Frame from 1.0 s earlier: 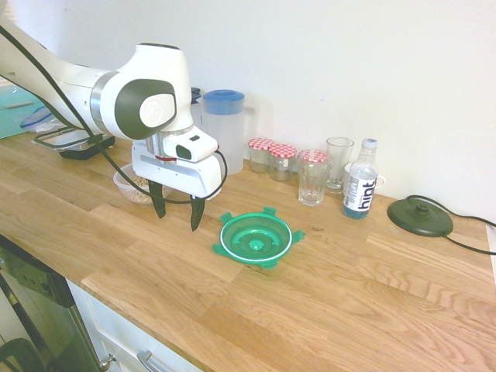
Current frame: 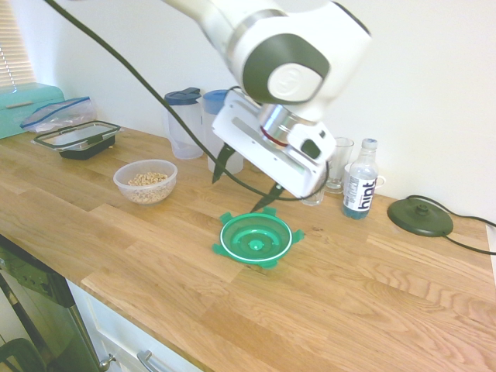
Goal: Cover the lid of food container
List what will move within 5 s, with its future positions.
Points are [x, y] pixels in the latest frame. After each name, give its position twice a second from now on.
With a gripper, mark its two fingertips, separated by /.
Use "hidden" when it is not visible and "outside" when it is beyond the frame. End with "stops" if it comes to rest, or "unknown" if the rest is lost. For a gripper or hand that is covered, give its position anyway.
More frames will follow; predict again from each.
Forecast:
green container lid: [257, 239] [257, 239] [257, 239] [255, 239] [255, 239] [255, 240] [255, 241] [246, 210] [236, 173] [225, 139] [191, 137]
gripper: [253, 210]/[222, 184] [293, 240]/[265, 209] [287, 256]/[262, 227] [282, 254]/[259, 225] [281, 259]/[262, 234] [280, 265]/[262, 240] [275, 255]/[275, 255] [294, 201]/[294, 201] [266, 142]/[266, 142] [235, 113]/[235, 113] [183, 97]/[183, 97]

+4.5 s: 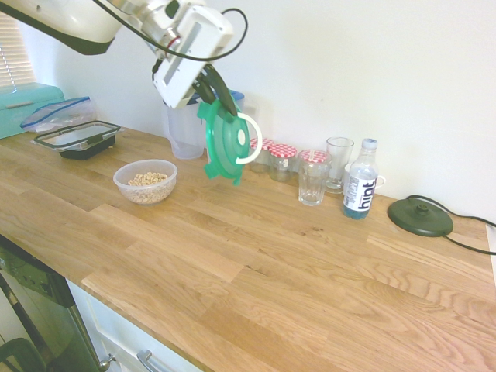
green container lid: [227, 139] [193, 137] [159, 134] [149, 143] [146, 149] [146, 150] [146, 151] [144, 153] [141, 157] [138, 161] [137, 165]
gripper: [239, 116]/[239, 116] [185, 96]/[185, 96] [153, 107]/[153, 107] [149, 121]/[149, 121] [134, 124]/[134, 124] [133, 131]/[133, 131] [131, 128]/[131, 128] [134, 133]/[134, 133] [134, 137]/[134, 137] [130, 140]/[130, 144] [118, 143]/[118, 157]

